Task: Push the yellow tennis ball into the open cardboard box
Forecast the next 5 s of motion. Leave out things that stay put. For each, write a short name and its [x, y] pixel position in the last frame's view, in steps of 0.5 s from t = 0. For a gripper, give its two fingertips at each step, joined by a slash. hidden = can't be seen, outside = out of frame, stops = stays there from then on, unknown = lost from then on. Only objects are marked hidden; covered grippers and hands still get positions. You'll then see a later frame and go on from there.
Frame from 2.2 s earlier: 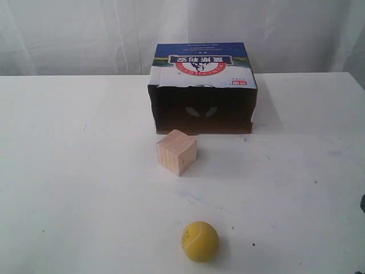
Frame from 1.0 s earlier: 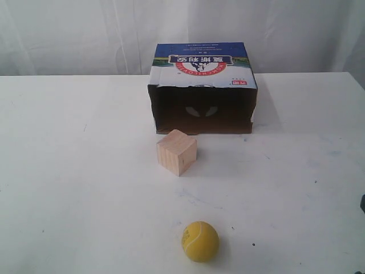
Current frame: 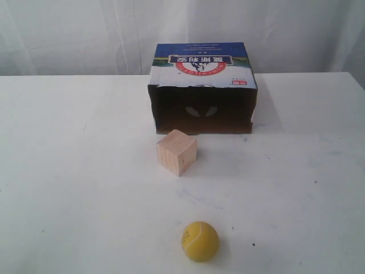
yellow tennis ball: [200, 241] [200, 241] [200, 241] [200, 241] [212, 233] [241, 213] [253, 198] [255, 188] [256, 177] [261, 164] [259, 155]
robot's right gripper: outside [309, 187]/[309, 187] [210, 227]/[210, 227] [192, 242]/[192, 242] [211, 226]/[211, 226] [249, 176]/[249, 176] [253, 198]/[253, 198] [251, 187]/[251, 187] [255, 150]/[255, 150] [274, 165]/[274, 165] [267, 155]/[267, 155]

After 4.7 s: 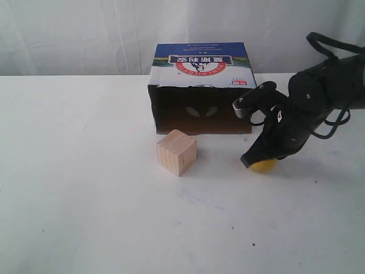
yellow tennis ball: [262, 159] [257, 153] [248, 146] [240, 139] [237, 118] [228, 99] [207, 86] [182, 85] [183, 88] [186, 89] [178, 87]
robot's right gripper: [270, 159]/[270, 159] [262, 143]/[262, 143] [257, 130]/[257, 130] [253, 157]/[253, 157] [235, 111]/[235, 111] [239, 126]/[239, 126] [260, 135]/[260, 135] [268, 133]/[269, 133] [325, 177]/[325, 177] outside outside

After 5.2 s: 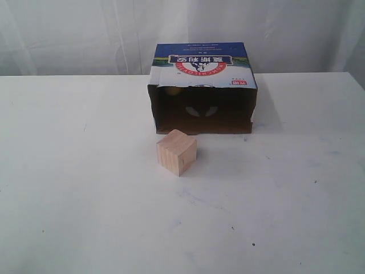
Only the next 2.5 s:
yellow tennis ball: [173, 86] [177, 87] [180, 88] [183, 90] [174, 87] [179, 89]

